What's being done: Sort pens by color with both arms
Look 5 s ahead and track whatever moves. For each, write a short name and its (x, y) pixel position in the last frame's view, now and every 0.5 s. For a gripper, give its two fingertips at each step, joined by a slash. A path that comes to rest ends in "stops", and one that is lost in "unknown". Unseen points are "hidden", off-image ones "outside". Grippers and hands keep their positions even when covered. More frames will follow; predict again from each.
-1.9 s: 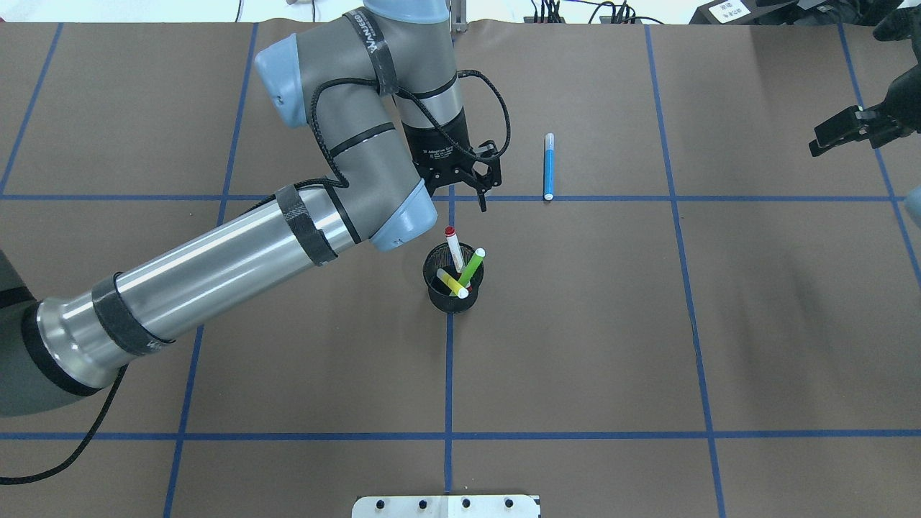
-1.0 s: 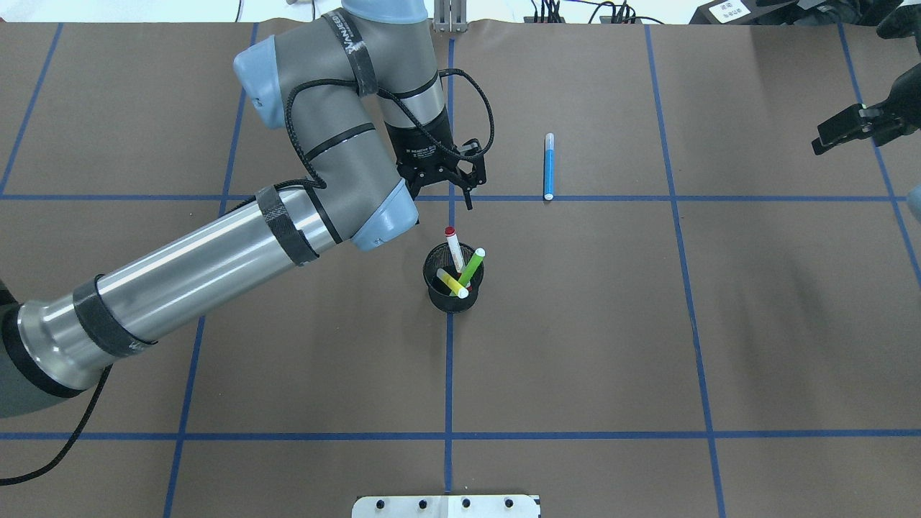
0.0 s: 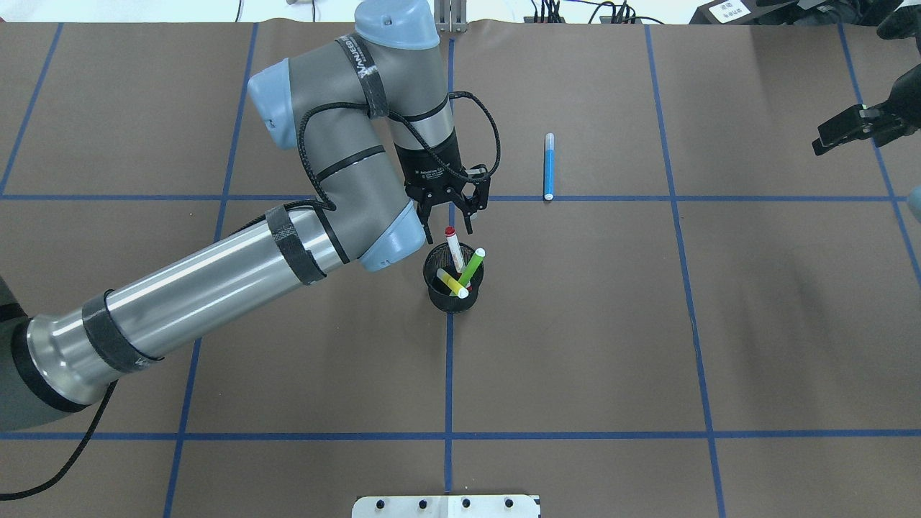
white marker with red cap: (458, 259) (458, 259) (458, 259) (458, 259) (457, 257) (460, 242) (450, 195) (448, 145) (449, 112) hidden hidden
robot's left gripper: (432, 240)/(467, 231) (439, 246)/(467, 239) (442, 246)/(464, 241) (440, 245)/(463, 239) (444, 242)/(458, 239) (450, 224)/(461, 221) (437, 178)/(449, 174) (426, 116)/(438, 113) (449, 98)/(460, 95) (465, 90)/(475, 87) (462, 102)/(472, 100)

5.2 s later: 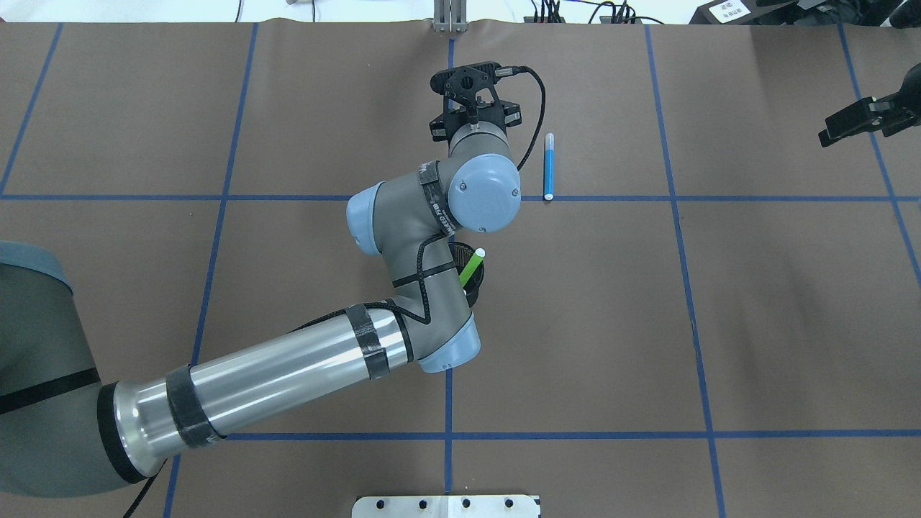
robot's left gripper: (467, 104)/(477, 102) (474, 107)/(483, 105) (477, 115)/(487, 113) (480, 122)/(490, 120) (479, 128)/(496, 125) (473, 137)/(515, 129) (475, 115)/(520, 105) (393, 90)/(435, 77) (275, 75)/(314, 58) (231, 78)/(269, 59) (229, 81)/(267, 61)
robot's right gripper: (824, 141)/(881, 131) (827, 139)/(884, 130) (828, 138)/(886, 129) (828, 138)/(886, 128) (827, 137)/(885, 127) (827, 136)/(884, 127) (812, 121)/(871, 117) (736, 108)/(794, 119) (594, 179)/(650, 193) (499, 235)/(552, 243) (462, 244)/(508, 252)

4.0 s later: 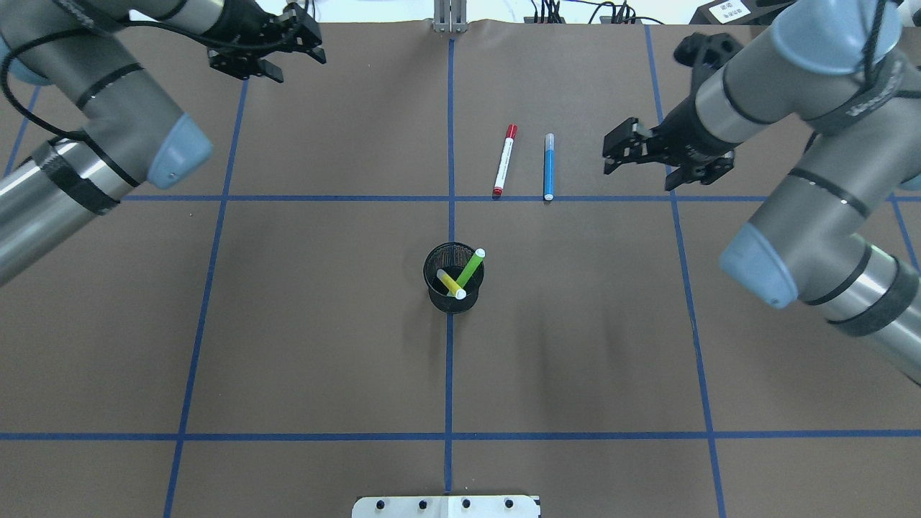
green highlighter: (468, 273) (468, 273) (468, 273) (468, 273) (465, 270) (465, 270) (464, 270) (462, 269) (460, 265) (471, 224) (477, 162)
robot's left gripper: (284, 77)/(323, 59) (232, 78)/(270, 59) stops
robot's right gripper: (607, 170)/(663, 185) (504, 234)/(558, 242) (464, 244)/(512, 252) (450, 242)/(489, 249) (460, 251)/(479, 255) (461, 251)/(480, 255) (461, 246)/(480, 250) (460, 244)/(476, 248) (463, 242)/(473, 244) (477, 199)/(487, 202) (490, 128)/(500, 131)

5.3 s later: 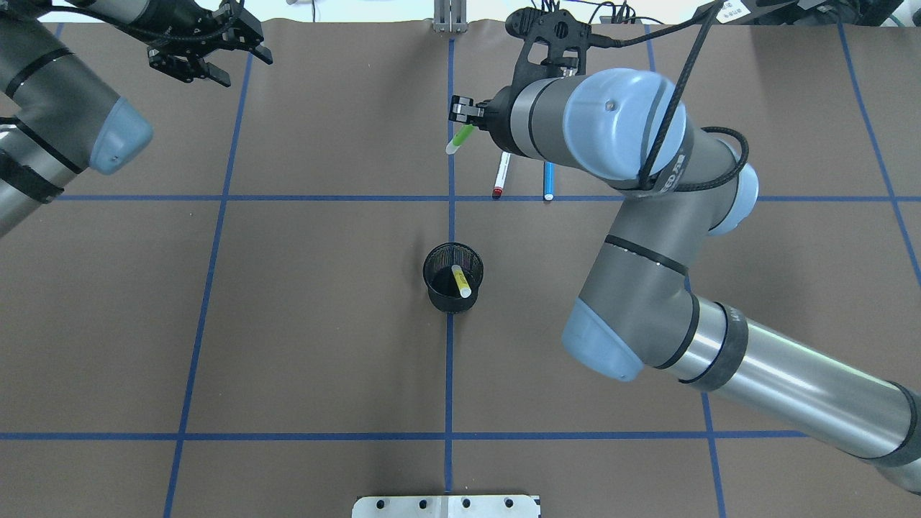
green highlighter: (471, 128) hidden hidden hidden hidden hidden hidden hidden (476, 184) stops
robot's left gripper: (231, 81)/(269, 60) (229, 81)/(268, 61) (229, 82)/(268, 62) (229, 83)/(268, 62) (229, 82)/(268, 61) (229, 82)/(269, 61) (229, 81)/(269, 60) (234, 80)/(274, 58) (260, 93)/(301, 65) (327, 200)/(377, 176) (390, 283)/(441, 263)
robot's right gripper: (470, 115)/(481, 117) (443, 90)/(454, 92) (445, 102)/(456, 103) (449, 117)/(459, 117) (451, 121)/(461, 122) (456, 125)/(466, 125) (453, 128)/(470, 129) (432, 123)/(467, 124) (469, 89)/(513, 94) (565, 84)/(624, 97) (666, 113)/(723, 129)

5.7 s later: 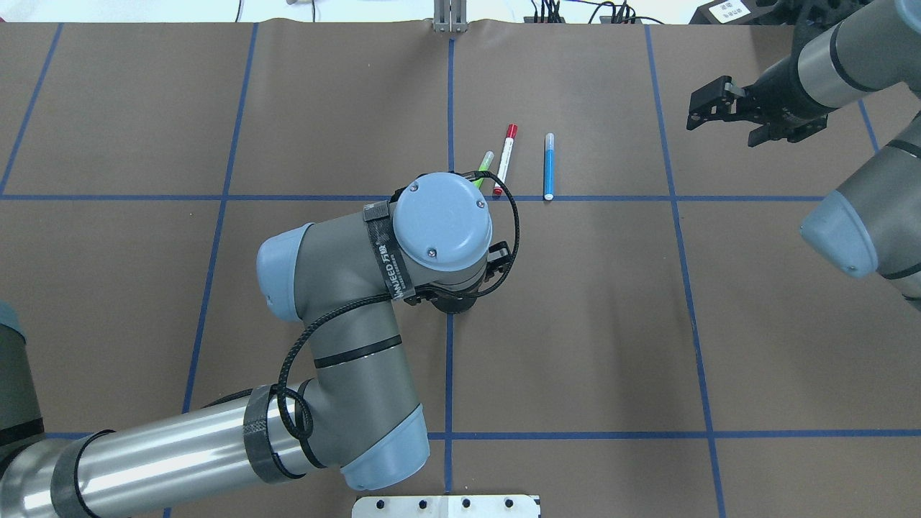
yellow highlighter: hidden hidden hidden hidden hidden hidden hidden (423, 138) (430, 144) (437, 151) (435, 151)
robot's left gripper: (435, 292)/(482, 275) (438, 298)/(480, 283) (448, 297)/(472, 289) (457, 293)/(467, 290) (452, 266)/(464, 261) (422, 202)/(434, 197) (429, 149)/(439, 146) (416, 140)/(425, 138) (423, 157)/(432, 156) (416, 164)/(441, 159) (406, 149)/(453, 139)

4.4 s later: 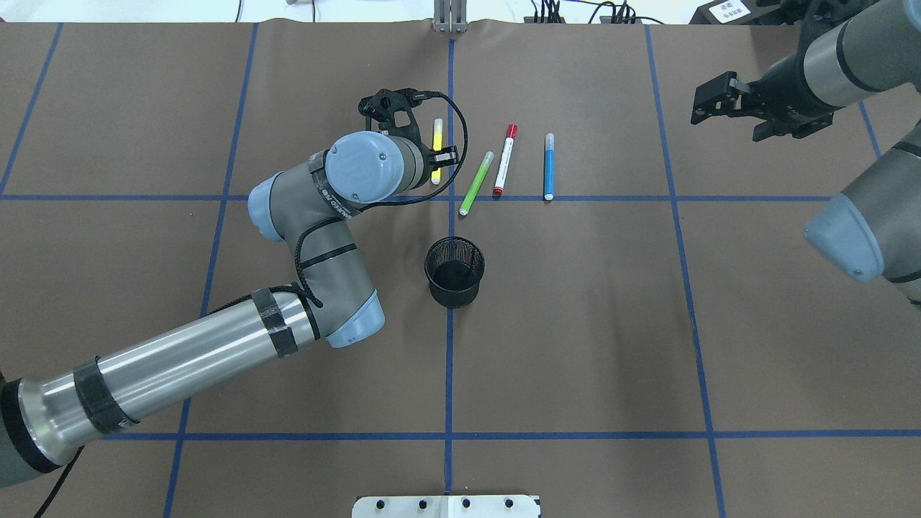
robot's left gripper: (418, 163)/(439, 159) (409, 159)/(454, 150) (344, 119)/(396, 112) (162, 94)/(224, 104) outside/(46, 120) outside outside stops
robot's right gripper: (694, 119)/(751, 134) (693, 117)/(750, 132) (703, 107)/(760, 123) (732, 110)/(792, 120) (796, 119)/(858, 118) (862, 131)/outside (888, 150)/outside (893, 160)/outside (897, 162)/outside stops

